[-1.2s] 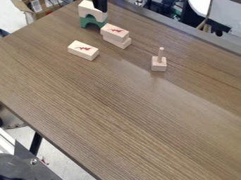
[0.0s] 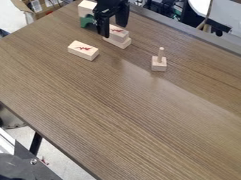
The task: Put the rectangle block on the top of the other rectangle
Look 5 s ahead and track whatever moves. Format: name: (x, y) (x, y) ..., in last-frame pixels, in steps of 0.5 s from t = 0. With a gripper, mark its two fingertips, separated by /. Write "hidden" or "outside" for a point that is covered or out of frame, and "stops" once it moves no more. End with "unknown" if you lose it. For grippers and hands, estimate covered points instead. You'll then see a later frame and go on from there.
rectangular wooden block with red mark: (114, 32) (114, 33) (114, 33) (114, 33) (111, 27) (105, 21) (96, 24) (87, 29) (86, 36) (85, 39) (84, 40)
black gripper: (106, 37)/(123, 26) (108, 38)/(123, 28) (110, 38)/(124, 29) (112, 38)/(123, 30) (108, 32)/(119, 24) (103, 26)/(114, 16) (94, 30)/(105, 19) (85, 35)/(96, 24) (85, 42)/(95, 31) (84, 45)/(94, 34) (82, 46)/(92, 36)

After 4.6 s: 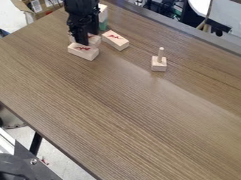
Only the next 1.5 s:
rectangular wooden block with red mark: (85, 39) (83, 41) (83, 43) (84, 44)
black gripper: (84, 45)/(94, 34) (82, 47)/(92, 37) (80, 49)/(93, 37) (78, 38)/(94, 25)

